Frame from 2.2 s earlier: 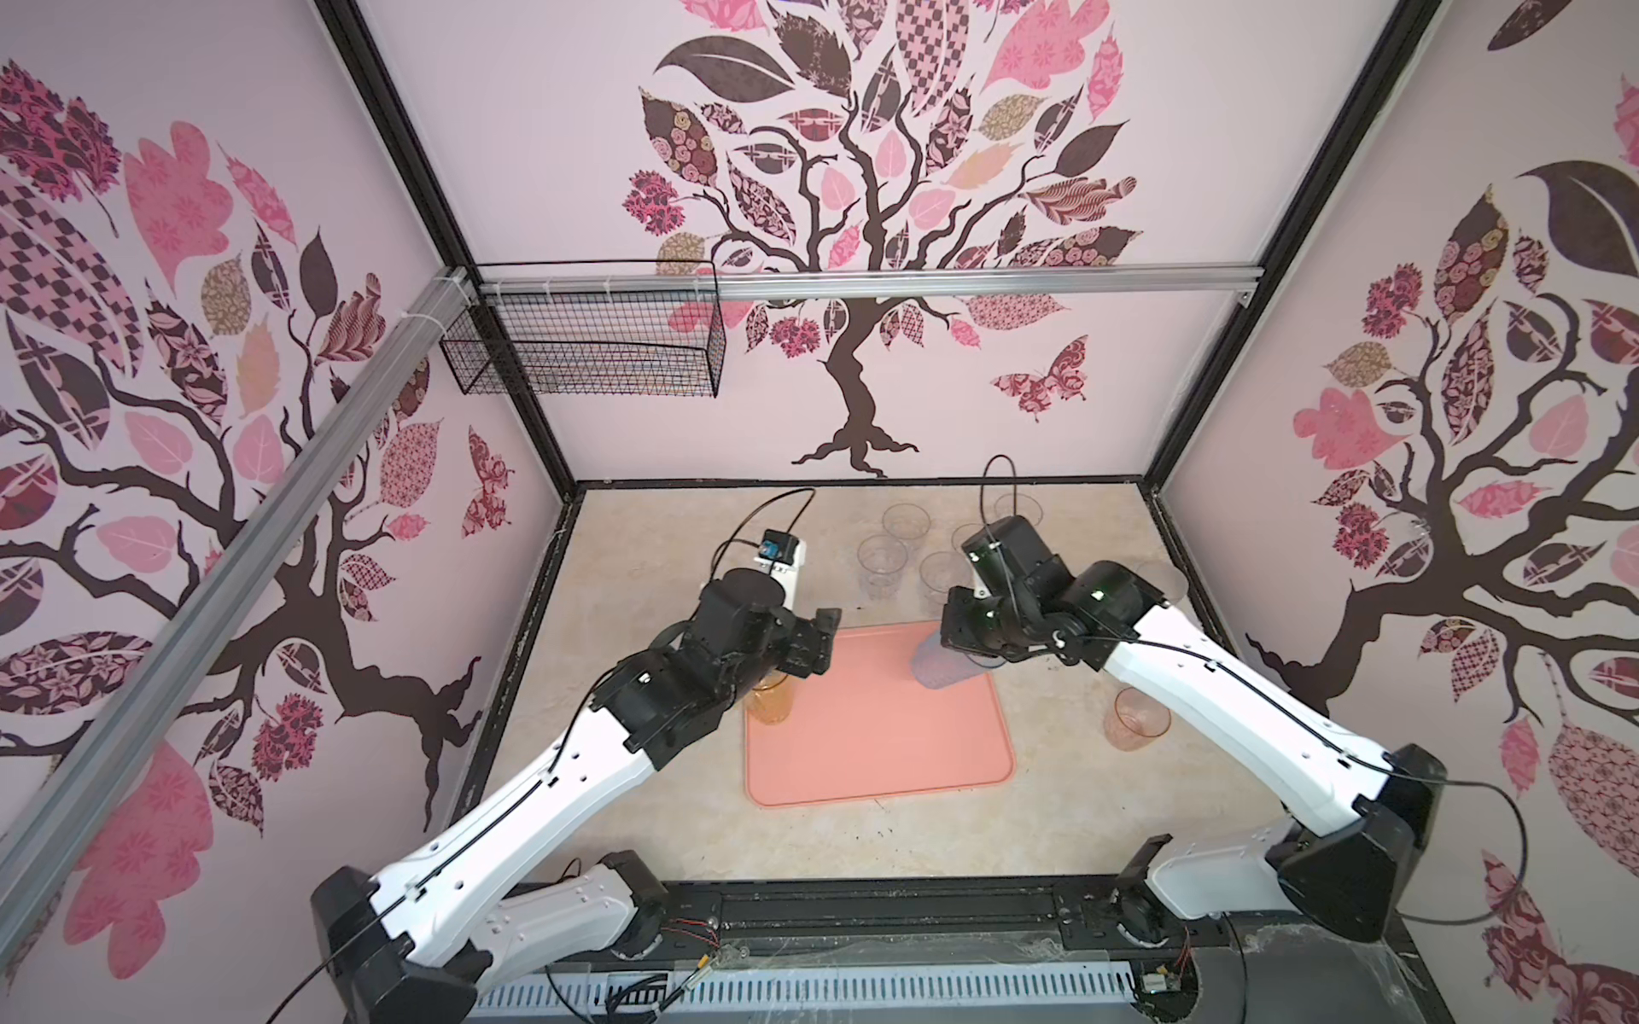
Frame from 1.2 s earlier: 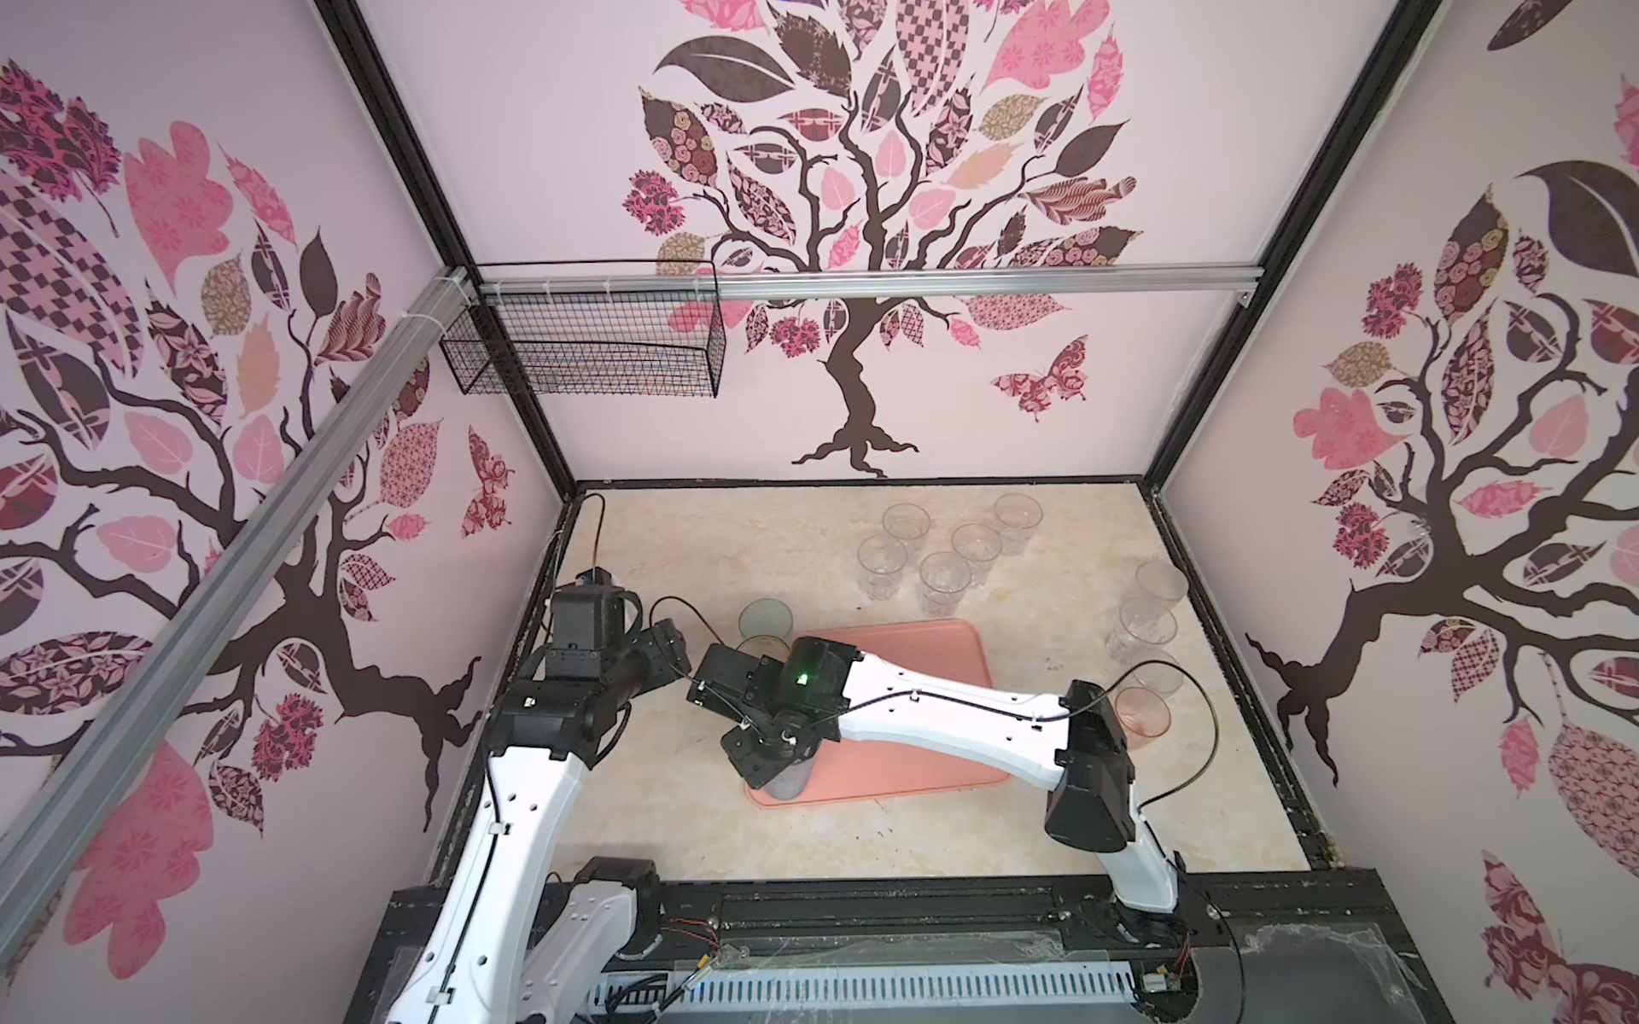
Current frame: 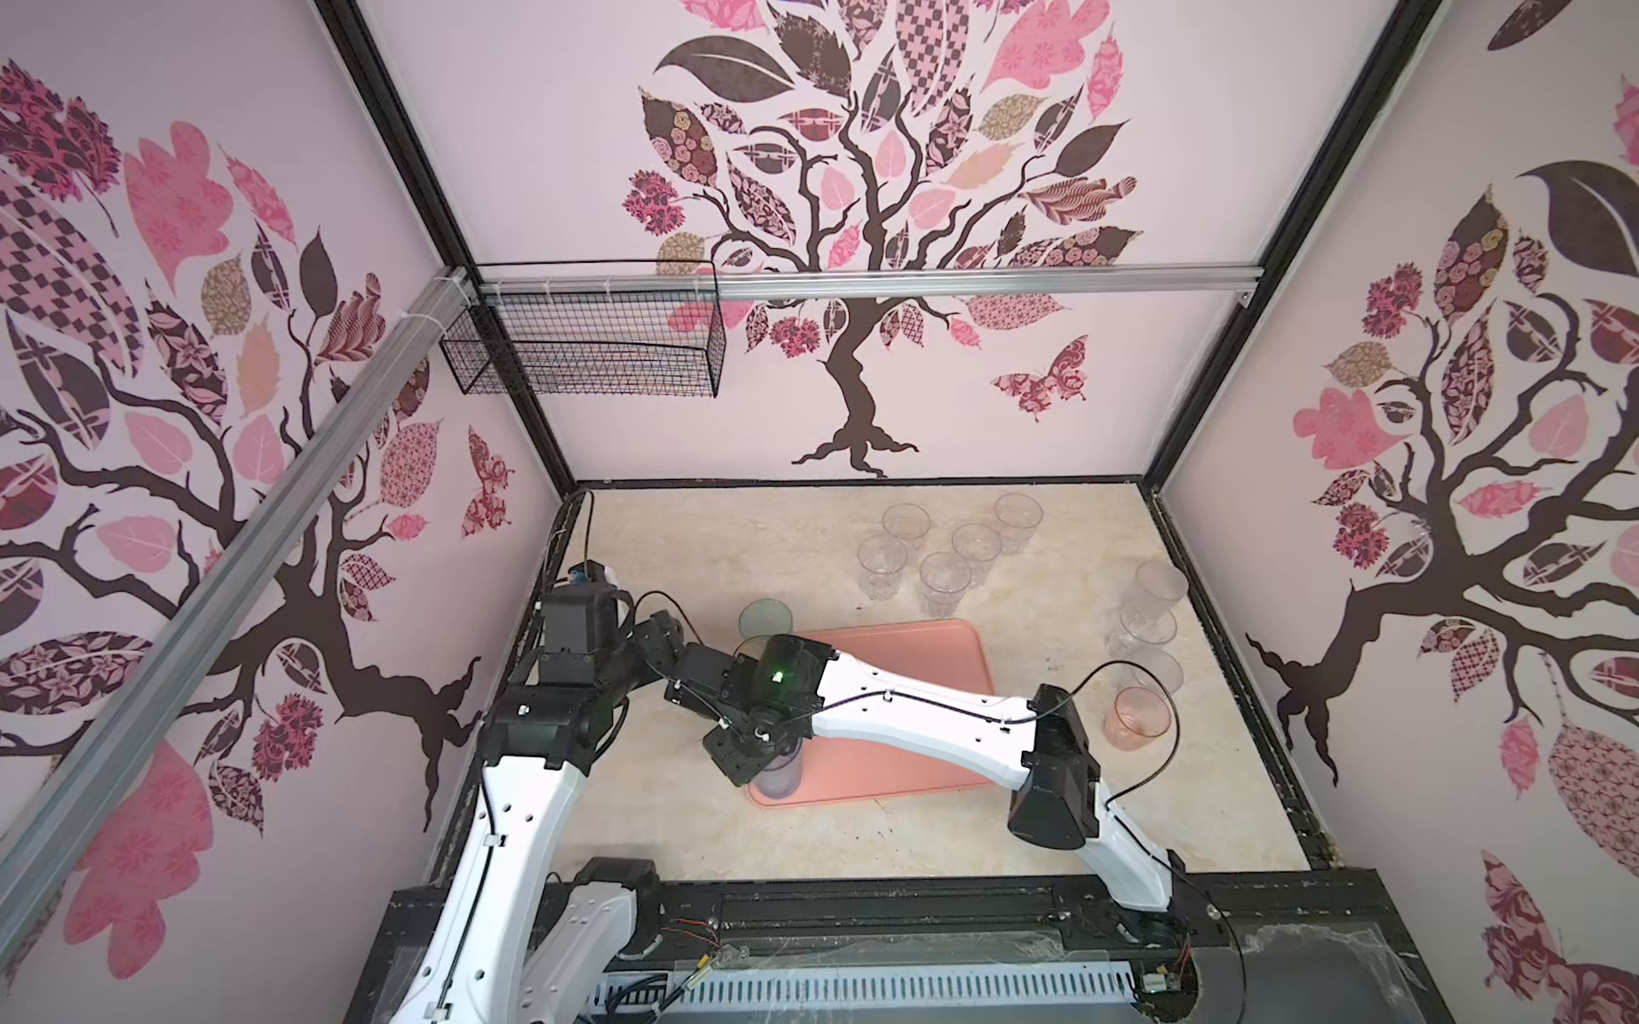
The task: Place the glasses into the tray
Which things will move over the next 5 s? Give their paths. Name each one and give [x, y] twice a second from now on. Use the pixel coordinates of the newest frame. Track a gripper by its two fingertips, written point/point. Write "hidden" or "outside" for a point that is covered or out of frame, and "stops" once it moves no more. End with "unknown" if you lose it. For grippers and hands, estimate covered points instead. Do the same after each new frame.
robot's left gripper: [630, 647]/[680, 628] [656, 628]/[707, 617] [769, 602]/[822, 610] [824, 619]/[874, 632] [826, 612]/[877, 629] [804, 575]/[855, 592] [714, 528]/[768, 532] [708, 534]/[762, 534] [730, 544]/[781, 546] [728, 550]/[779, 554] [717, 548]/[769, 551]
robot's right gripper: [734, 760]/[753, 743] [774, 643]/[801, 632] [911, 619]/[938, 623] [910, 633]/[936, 640] [915, 646]/[943, 655] [922, 608]/[954, 618] [944, 561]/[974, 571] [959, 571]/[986, 579] [958, 576]/[974, 581] stops

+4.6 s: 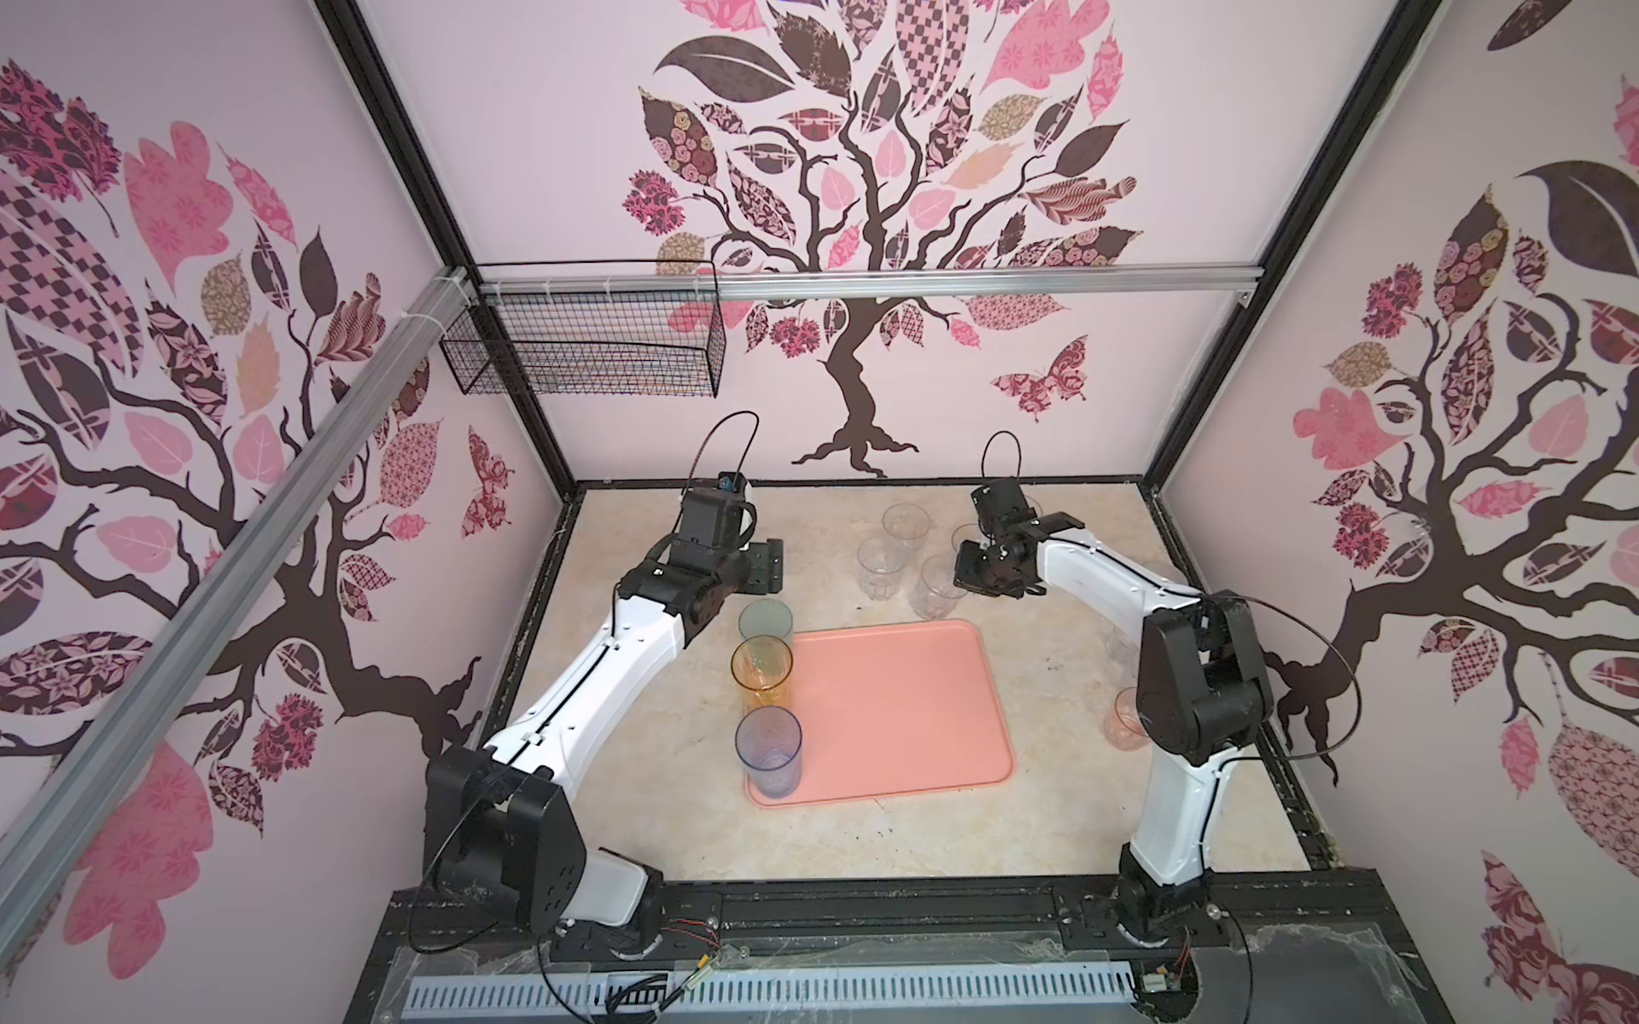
clear glass: [935, 589] [915, 591] [895, 594] [850, 632] [833, 645] stops
robot's left gripper: [726, 550]/[777, 553] [717, 548]/[768, 551] [717, 546]/[769, 548] [716, 545]/[767, 547] [712, 545]/[764, 546] [713, 545]/[764, 545] [722, 546]/[772, 546] [790, 567]/[838, 573] [873, 590]/[919, 604] [888, 604]/[931, 619] [887, 610]/[930, 627]
robot's right gripper: [967, 582]/[969, 583] [963, 579]/[965, 580] [931, 573]/[933, 573] [873, 608]/[875, 608] [860, 621]/[862, 620] [855, 620]/[857, 620] [843, 619]/[865, 615] [939, 553]/[962, 558] [999, 540]/[1023, 555] [988, 546]/[1008, 558] [995, 557]/[998, 558]

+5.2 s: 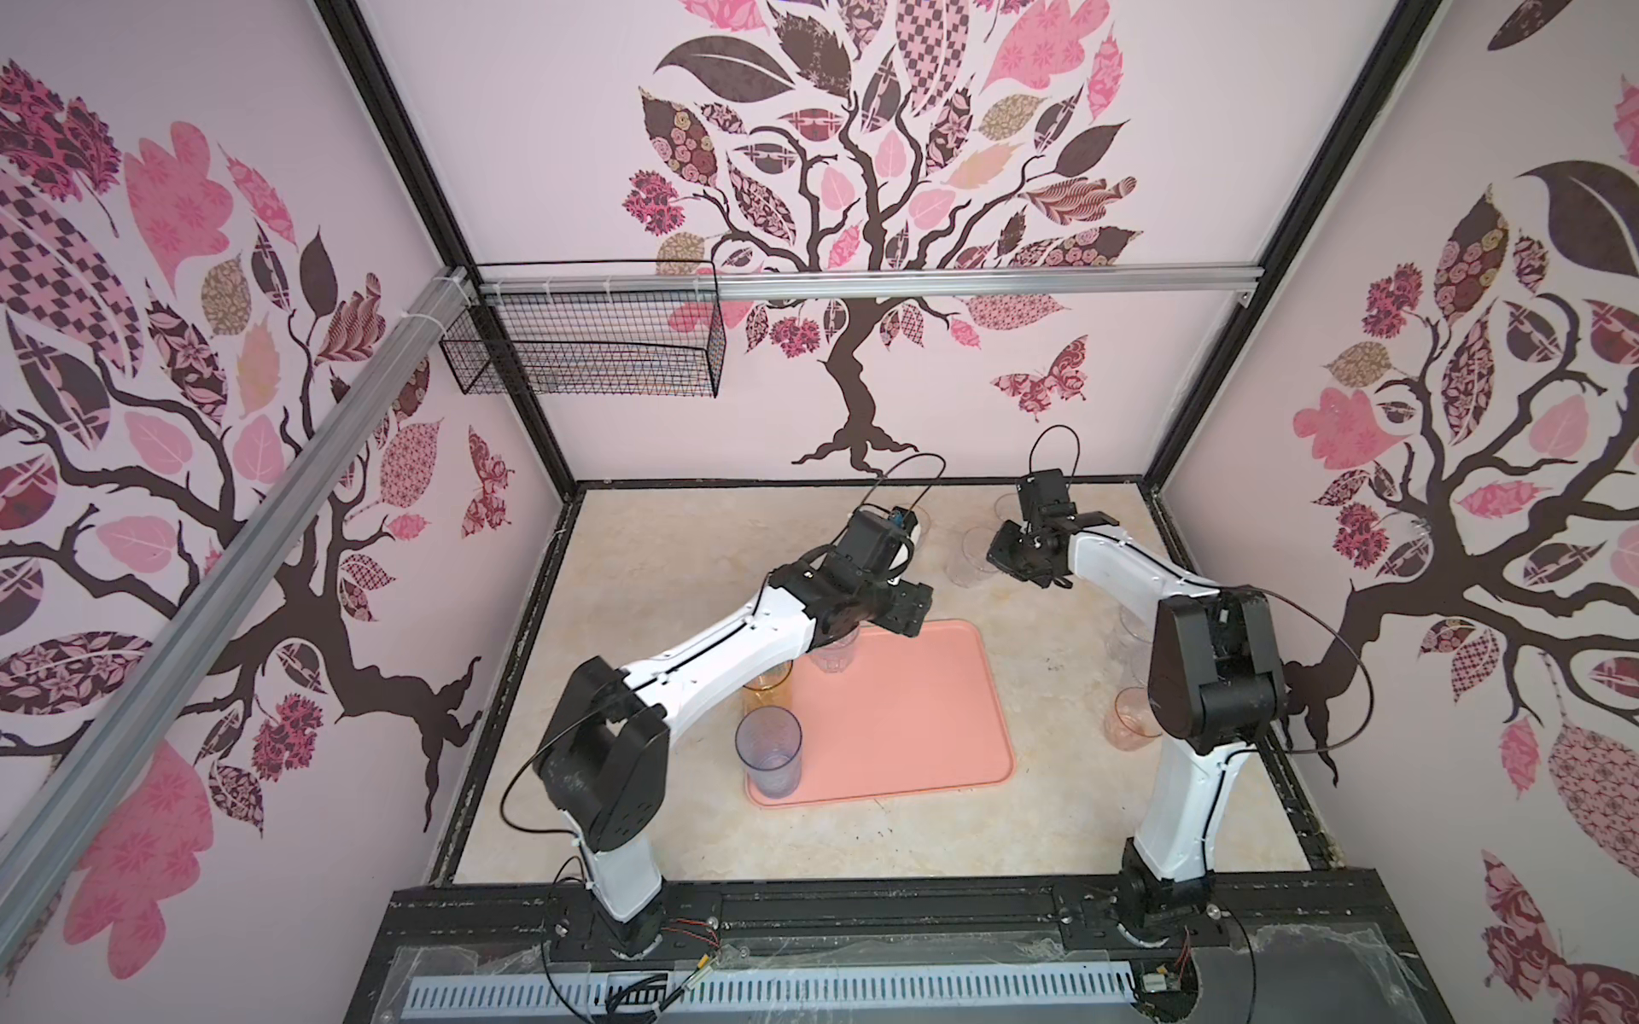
clear glass: [968, 558] [935, 571] [873, 656] [846, 688] stops
robot's left gripper: [880, 584]/[926, 603] [819, 589]/[872, 609] [767, 630]/[822, 646] [746, 633]/[801, 643] [745, 646]/[799, 656] [745, 646]/[799, 656] [745, 646]/[799, 656] [770, 619]/[822, 633] [851, 599]/[899, 616] stops
robot's right gripper: [999, 560]/[1002, 562] [967, 560]/[971, 561] [902, 655]/[906, 654] [875, 679]/[879, 678] [863, 680]/[867, 679] [859, 679]/[862, 678] [844, 682]/[869, 673] [901, 584]/[932, 583] [926, 553]/[957, 559] [892, 554]/[919, 561] [902, 567]/[907, 568]

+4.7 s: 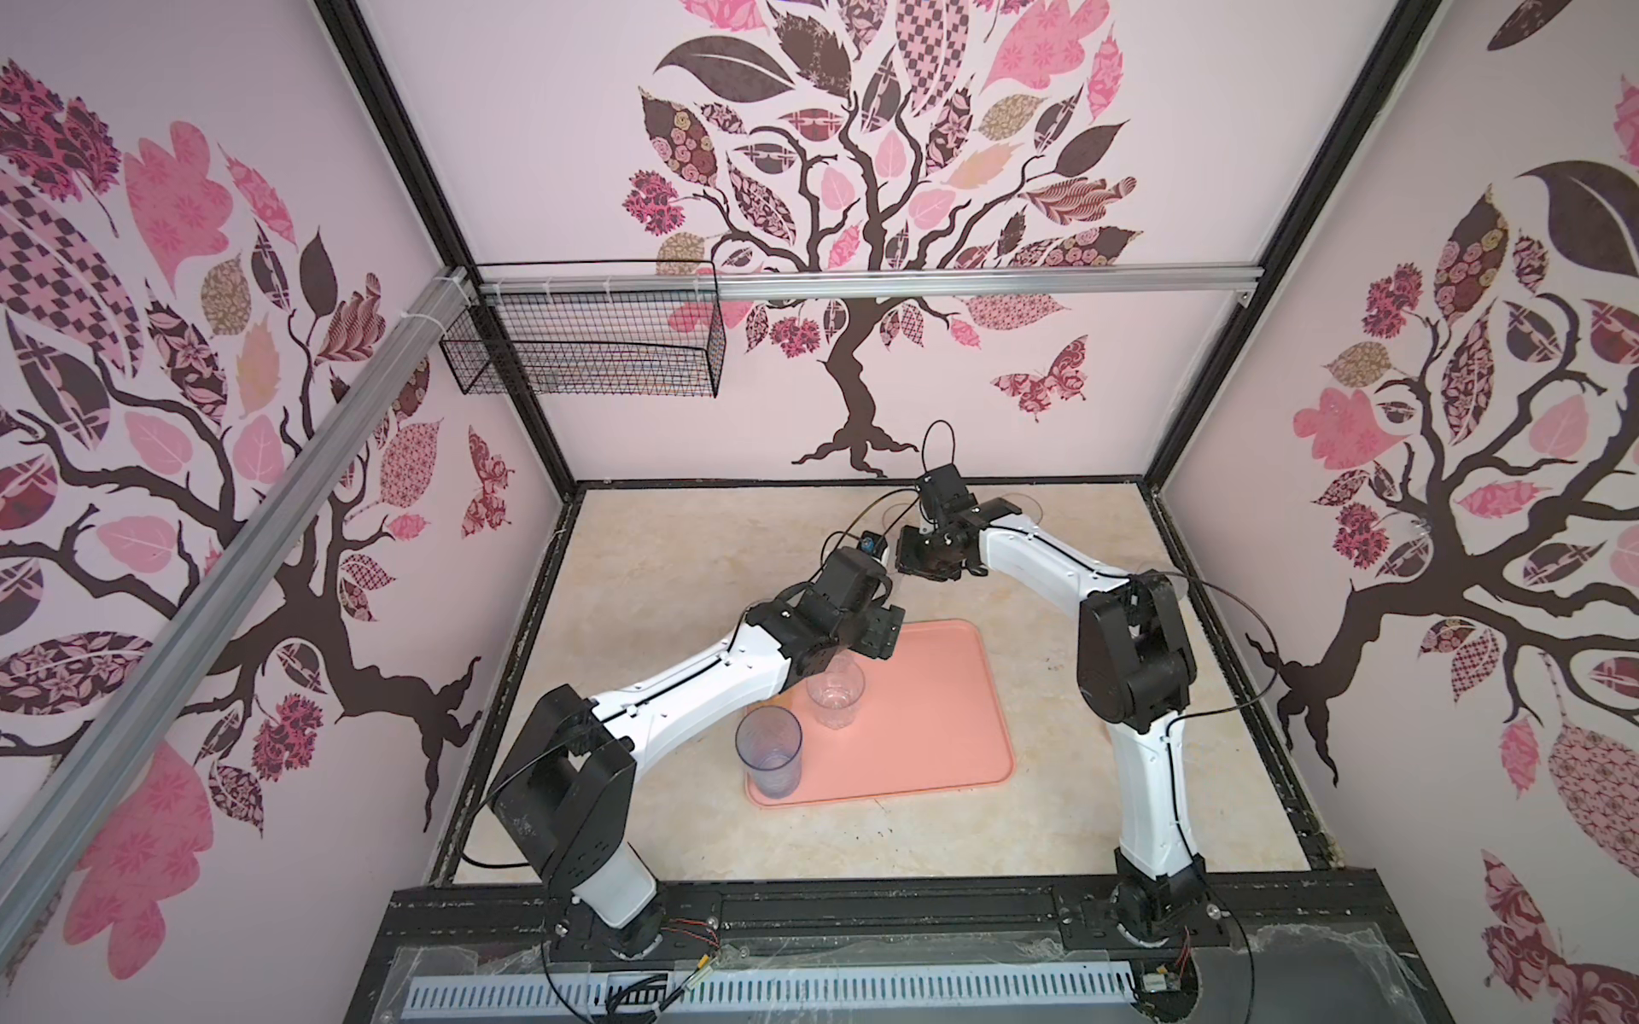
clear glass: [881, 566] [883, 571] [892, 584] [909, 634] [905, 705] [872, 735] [852, 746] stops
robot's left gripper: [848, 600]/[895, 618] [839, 601]/[886, 622] [812, 579]/[864, 605] [779, 626]/[831, 656] [754, 672]/[807, 699] [755, 682]/[807, 708] [750, 680]/[802, 699] [752, 682]/[804, 701] [752, 682]/[804, 700] [762, 660]/[815, 678] [816, 579]/[867, 595]
robot's right gripper: [895, 563]/[913, 568] [904, 570]/[907, 570] [919, 568]/[923, 569] [944, 628]/[948, 629] [938, 695]/[941, 694] [901, 731]/[905, 729] [879, 737]/[883, 735] [870, 736]/[880, 732] [853, 724]/[869, 719] [864, 675]/[888, 672] [920, 545]/[949, 550]

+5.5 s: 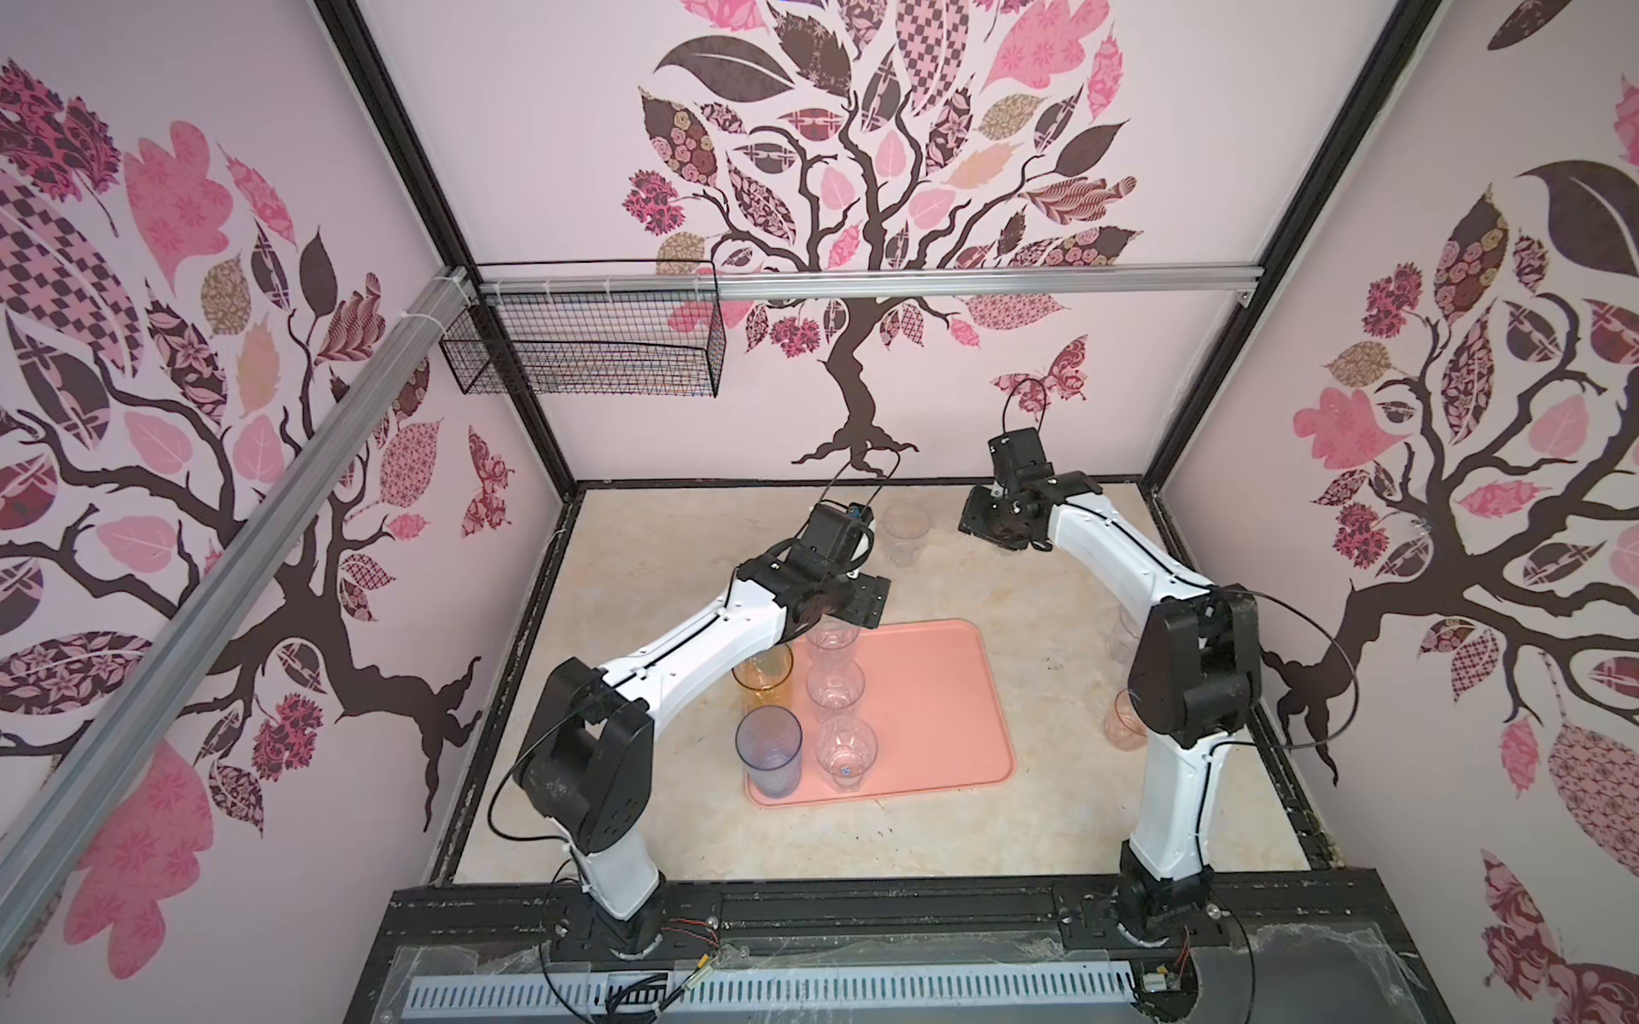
clear glass: [904, 532] [904, 532] [901, 534] [896, 539] [901, 560] [908, 615] [904, 636] stops
robot's left gripper: [834, 580]/[882, 596] [839, 586]/[885, 602] [840, 583]/[885, 601] [834, 571]/[881, 588] [818, 563]/[868, 580] [811, 584]/[861, 599] [821, 592]/[870, 607] [822, 590]/[872, 605] [820, 593]/[870, 608] [833, 597]/[882, 616] [900, 621]/[943, 649]
robot's right gripper: [959, 520]/[985, 530] [920, 514]/[941, 521] [925, 523]/[929, 524] [923, 526]/[925, 527] [930, 531]/[932, 531] [947, 604]/[950, 603] [933, 611]/[935, 611] [924, 616]/[927, 616] [917, 613]/[928, 613] [941, 577]/[959, 579] [1022, 534]/[1044, 549]

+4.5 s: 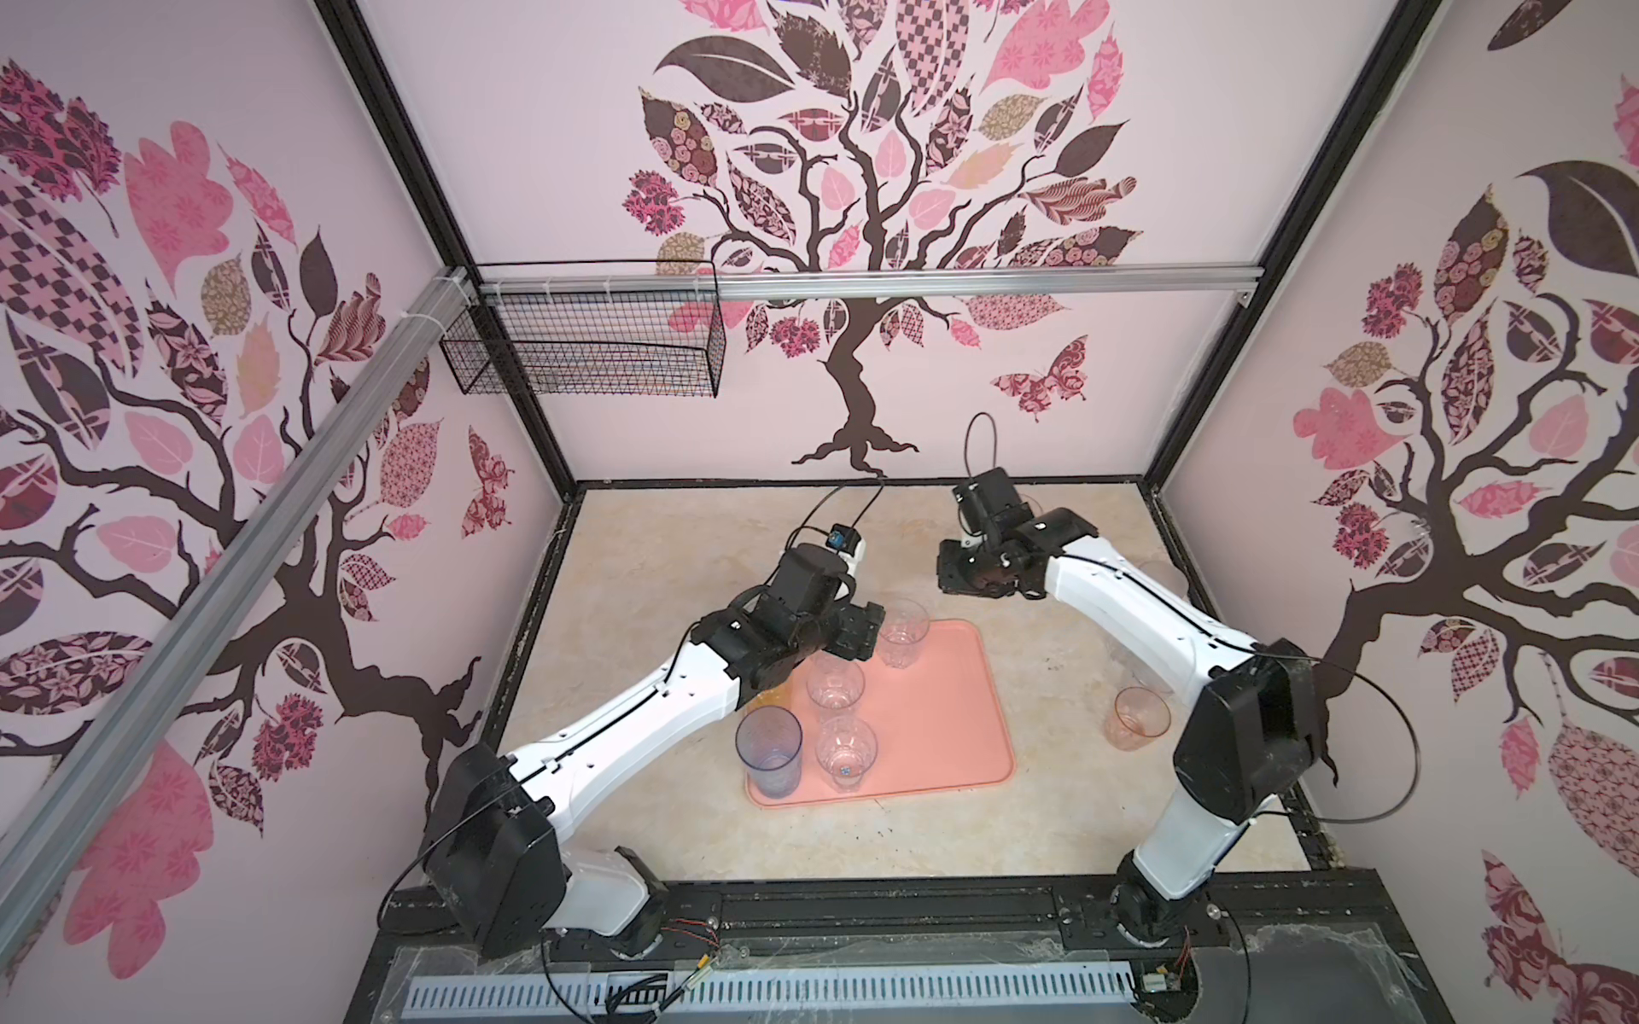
clear glass: hidden [1014, 522] [1014, 522] [1011, 524] [999, 529] [981, 536] [977, 575] [994, 660] [917, 694] stops
robot's left gripper: [833, 597]/[882, 616] [900, 621]/[943, 649] [934, 592]/[976, 621] [930, 589]/[973, 620] [924, 584]/[967, 614] [901, 577]/[948, 607] [844, 580]/[897, 608] [805, 606]/[860, 631] [800, 620]/[855, 642] stops
robot's right gripper: [941, 577]/[959, 579] [1022, 534]/[1044, 550] [1034, 511]/[1055, 528] [1026, 514]/[1044, 529] [1030, 526]/[1033, 528] [1026, 545]/[1029, 547] [1030, 548]/[1033, 549] [1025, 648]/[1029, 648] [948, 680]/[951, 680] [931, 676]/[935, 675] [926, 674]/[936, 673]

